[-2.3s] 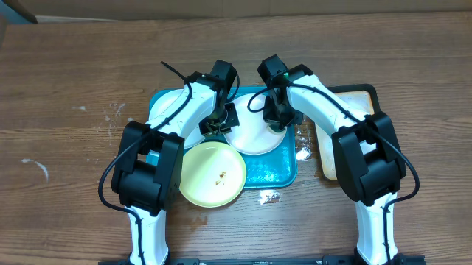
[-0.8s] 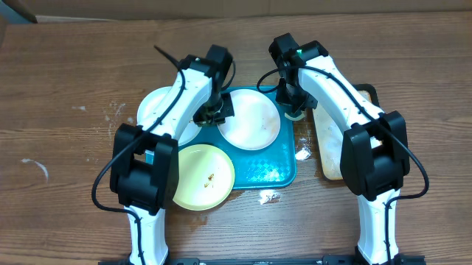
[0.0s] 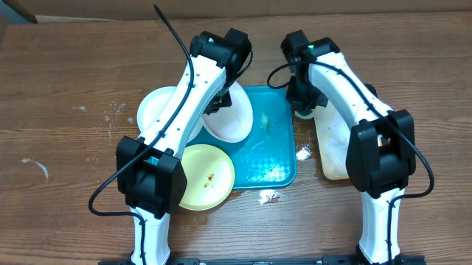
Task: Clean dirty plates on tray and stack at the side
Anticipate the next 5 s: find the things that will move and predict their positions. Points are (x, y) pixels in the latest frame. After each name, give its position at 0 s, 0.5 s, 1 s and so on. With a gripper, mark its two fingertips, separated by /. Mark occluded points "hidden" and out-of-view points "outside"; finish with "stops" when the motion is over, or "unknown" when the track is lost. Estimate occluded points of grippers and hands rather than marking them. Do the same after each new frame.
pink plate: (227, 112) (217, 110) (218, 82) (210, 75) (209, 71) (211, 71) (213, 73) (215, 76) (208, 77) (162, 76) (122, 80)
green and yellow sponge: (304, 112) (322, 111) (324, 112) (324, 112) (329, 115) (340, 116) stops
robot's left gripper: (195, 111)/(195, 111) (192, 106)/(192, 106) (198, 81)/(198, 81) (189, 69)/(189, 69) (188, 65)/(188, 65) (192, 66)/(192, 66) (202, 67)/(202, 67) (200, 67)/(200, 67) (190, 82)/(190, 82) (163, 77)/(163, 77) (77, 93)/(77, 93)
robot's right gripper: (311, 105)/(311, 105) (327, 106)/(328, 106) (328, 107)/(329, 107) (328, 108)/(329, 108) (336, 111)/(336, 111) (345, 113)/(346, 113) stops

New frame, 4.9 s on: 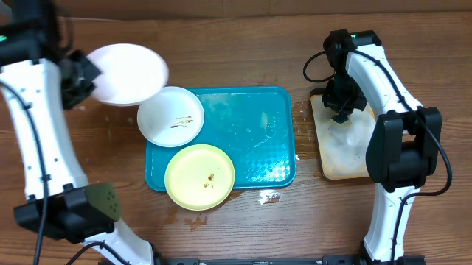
pink plate: (126, 74) (106, 105) (102, 121) (100, 135) (96, 138) stops
green and yellow sponge: (340, 118) (339, 122) (340, 124) (341, 126) (341, 127) (341, 127) (343, 127) (349, 126) (343, 130) (335, 136) (333, 139)
robot's left gripper: (87, 94)/(87, 94) (76, 130)/(76, 129) (60, 151)/(60, 151) (79, 161)/(79, 160) (77, 168)/(78, 165) (80, 174)/(88, 157) (84, 126)/(106, 104) (119, 117)/(148, 101) (118, 117)/(145, 102) (125, 114)/(144, 104) (121, 111)/(150, 97)
robot's right gripper: (345, 116)/(345, 116) (343, 118)/(344, 119) (344, 121)/(345, 121) (345, 122)/(345, 122) (345, 123)/(345, 123) (345, 122)/(345, 122) (345, 122)/(345, 122) (351, 123)/(352, 123) (332, 133)/(332, 133) (329, 134)/(330, 134) (330, 138)/(331, 138)

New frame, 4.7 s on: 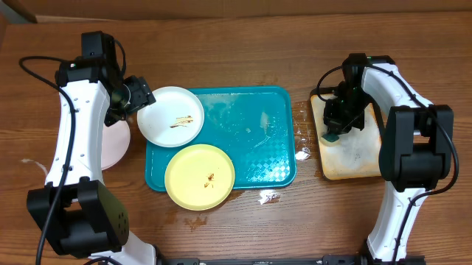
white plate: (170, 116) (170, 116) (170, 116) (170, 116) (173, 116) (186, 113) (203, 113) (219, 116) (229, 119) stops
green and yellow sponge: (331, 138) (334, 140) (336, 142) (338, 144) (339, 144) (339, 144) (325, 131) (302, 108) (270, 98) (243, 116) (231, 131)
robot's left gripper: (122, 116)/(149, 101) (132, 113)/(149, 105) (136, 115)/(160, 105) (134, 114)/(158, 105) (133, 125)/(152, 118) (151, 118)/(151, 118) (194, 119)/(194, 119) (197, 121)/(197, 121) stops
robot's right gripper: (329, 135)/(329, 136) (332, 138)/(333, 138) (334, 139)/(335, 139) (338, 140)/(338, 140) (338, 140)/(339, 140) (338, 140)/(339, 140) (338, 140)/(339, 140) (320, 103)/(321, 103) (260, 102)/(260, 102) (250, 115)/(251, 115) (227, 128)/(227, 128)

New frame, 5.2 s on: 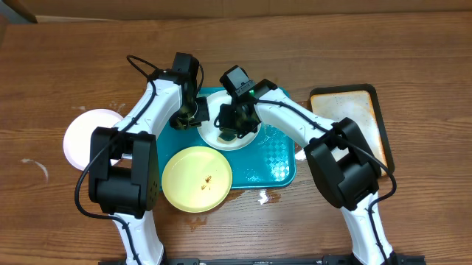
white plate: (229, 120) (228, 119) (229, 119) (232, 123) (232, 122) (233, 121) (235, 124) (244, 124) (240, 134) (245, 138) (247, 136)
yellow plate: (197, 179) (197, 179) (197, 179) (197, 179) (197, 179) (197, 179) (196, 179) (195, 180) (191, 184) (185, 174) (182, 168)
green and yellow sponge: (227, 135) (236, 128) (238, 126) (225, 137) (246, 131) (243, 121) (237, 120) (258, 118) (255, 125) (254, 127) (252, 124)
robot's left gripper: (197, 124)/(197, 124) (196, 125)/(196, 125) (196, 125)/(196, 125) (199, 126)/(199, 126) (199, 128)/(200, 128) (200, 130)/(200, 130) (202, 131)/(202, 131) (209, 130)/(210, 130) (205, 129)/(205, 129) (195, 129)/(211, 127) (202, 128)/(221, 127)
robot's right gripper: (228, 130)/(228, 130) (250, 126)/(250, 126) (231, 116)/(231, 116) (228, 137)/(228, 137) (257, 123)/(257, 123) (249, 111)/(249, 112) (234, 116)/(234, 116) (268, 113)/(268, 113) (264, 120)/(265, 120) (256, 124)/(257, 124) (253, 116)/(253, 116)

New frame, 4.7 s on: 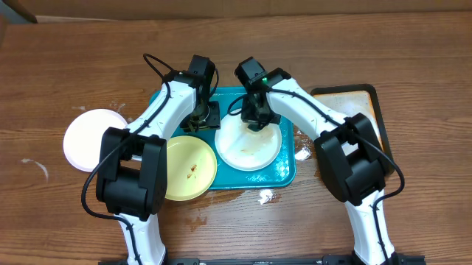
white plate: (248, 139) (246, 134) (245, 133) (247, 133) (246, 131) (242, 128) (241, 127) (241, 127) (240, 127) (223, 113) (202, 95)
green and yellow sponge: (255, 127) (249, 121) (249, 121) (249, 121) (247, 128) (243, 138) (257, 131) (246, 126) (260, 106) (289, 103) (319, 104)
robot's left gripper: (198, 128)/(215, 127) (210, 127)/(221, 126) (213, 127)/(223, 126) (217, 133)/(218, 133) (216, 131)/(216, 131) (210, 128)/(210, 128) (209, 129)/(209, 129) (208, 131)/(208, 131) (208, 131)/(208, 131) (190, 122)/(190, 122) (172, 93)/(172, 93)
robot's right gripper: (257, 120)/(257, 121) (252, 116)/(252, 116) (251, 115)/(251, 115) (252, 115)/(252, 116) (252, 119)/(253, 119) (240, 140)/(240, 140) (263, 127)/(263, 128) (247, 118)/(247, 118) (262, 102)/(262, 102) (304, 96)/(304, 96) (325, 98)/(325, 98)

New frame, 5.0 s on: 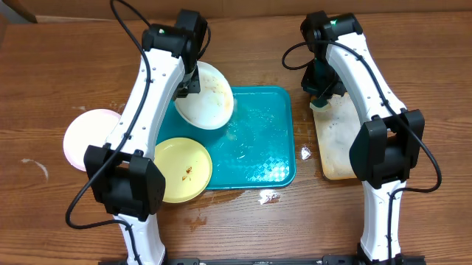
white plate: (202, 95) (199, 100) (193, 98) (184, 87) (175, 77) (177, 77) (180, 80) (181, 83) (180, 85) (180, 90) (175, 98)
green and yellow sponge: (319, 104) (316, 106) (312, 107) (307, 107) (302, 106) stops
robot's left gripper: (172, 93)/(172, 93) (178, 92)/(178, 92) (168, 89)/(168, 89) (159, 77)/(159, 77) (154, 69)/(154, 69) (156, 69)/(156, 69) (160, 72)/(160, 72) (163, 80)/(163, 80) (161, 80)/(161, 80) (163, 86)/(163, 86) (157, 94)/(157, 94)
robot's right gripper: (325, 98)/(325, 98) (324, 100)/(324, 100) (314, 100)/(315, 100) (307, 100)/(308, 100) stops

